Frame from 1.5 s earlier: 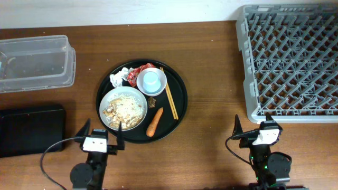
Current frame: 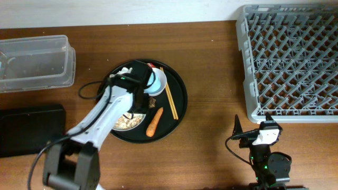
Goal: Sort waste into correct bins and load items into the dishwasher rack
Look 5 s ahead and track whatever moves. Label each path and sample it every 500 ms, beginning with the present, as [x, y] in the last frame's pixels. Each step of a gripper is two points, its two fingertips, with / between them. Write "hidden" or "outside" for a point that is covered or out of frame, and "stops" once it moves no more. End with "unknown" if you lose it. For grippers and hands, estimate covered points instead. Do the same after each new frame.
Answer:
grey plate: [123, 108] [123, 108] [123, 108] [121, 109] [104, 102] [78, 100] [42, 103] [24, 118] [26, 111] [20, 109] [37, 105]
rice and peanut shell scraps: [124, 111] [124, 111] [124, 111] [121, 112] [104, 106] [79, 104] [45, 108] [32, 131] [33, 136] stops
robot's left gripper: [126, 108]/[142, 108] [137, 108]/[149, 109] [140, 111]/[149, 113] [143, 113]/[143, 113] [137, 110]/[137, 110] [103, 93]/[103, 93] [66, 91]/[66, 91] [30, 95]/[30, 95] [10, 97]/[10, 97] outside [4, 97]/[4, 97]

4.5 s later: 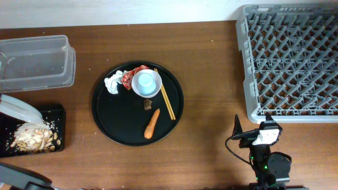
grey plate: [20, 109] [37, 105] [59, 102] [107, 105] [111, 108] [110, 108] [112, 108] [114, 108] [115, 108] [118, 109] [119, 110]
robot's left gripper: outside [4, 97]/[4, 97] [61, 83]/[61, 83] [130, 97]/[130, 97] [135, 104]/[137, 103] [121, 110]/[121, 110] [128, 119]/[128, 119] [130, 113]/[130, 113] [129, 121]/[129, 121] [138, 119]/[138, 119] [131, 111]/[140, 109]

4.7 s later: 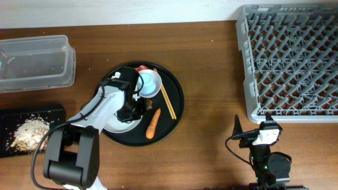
orange carrot: [153, 124] [153, 124] [153, 124] [153, 124] [154, 122] [99, 102] [28, 116] [22, 126] [26, 132] stops
robot's left gripper: [140, 118]/[140, 118] [139, 114]/[153, 114] [146, 124]/[158, 125] [150, 126]/[161, 128] [149, 128]/[155, 129] [113, 89]/[119, 88] [29, 120]/[32, 114] [21, 136]/[23, 130] [24, 143]/[30, 124] [49, 98]/[57, 82] [144, 94]/[154, 94]

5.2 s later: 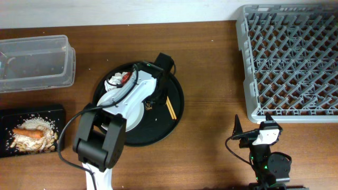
red wrapper: [134, 75] hidden [134, 75] [134, 75] [134, 75] [134, 75] [134, 75] [134, 75] [134, 75] [133, 71] [105, 52]
robot's left gripper: [148, 99]/[159, 100] [144, 96]/[155, 98] [117, 90]/[131, 87] [105, 67]/[128, 64] [115, 73]/[129, 73] [125, 77]/[132, 77] [126, 75]/[128, 75] [123, 78]/[132, 77] [124, 78]/[133, 78] [128, 80]/[129, 80] [119, 54]/[119, 54]

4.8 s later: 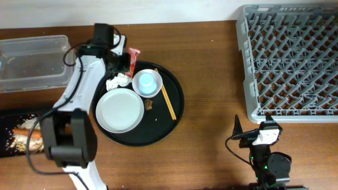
red wrapper: [132, 62] [53, 31] hidden hidden hidden hidden [61, 62] stops
crumpled white napkin: [118, 81] [118, 81] [118, 81] [118, 81] [119, 81] [120, 81] [121, 81] [122, 80] [122, 80] [102, 65] [69, 40]
robot's left gripper: [125, 65]/[125, 65] [60, 43]/[60, 43] [34, 60]/[49, 51] [101, 58]/[117, 53] [109, 79]/[126, 77] [111, 82]/[124, 80] [118, 80]/[118, 80] [94, 63]/[108, 59] [116, 81]/[128, 78] [119, 83]/[119, 83] [86, 36]/[86, 36]

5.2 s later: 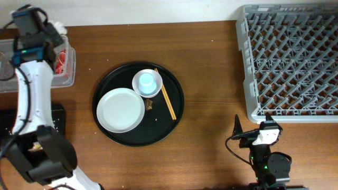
crumpled white napkin: [56, 30] [48, 57] [44, 68] stops
robot's left gripper: [44, 34]/[44, 34] [18, 66]/[40, 50] [39, 78]/[61, 59] [66, 85]/[88, 68] [49, 88]/[75, 71] [31, 91]/[59, 75] stops
robot's right gripper: [237, 115]/[265, 113] [237, 115]/[265, 113] [237, 115]/[265, 113] [237, 115]/[265, 113] [237, 115]/[265, 113] [237, 115]/[265, 113] [226, 128]/[239, 111] [217, 86]/[235, 78] [141, 94]/[165, 81] [133, 83]/[155, 73] [136, 83]/[156, 75]

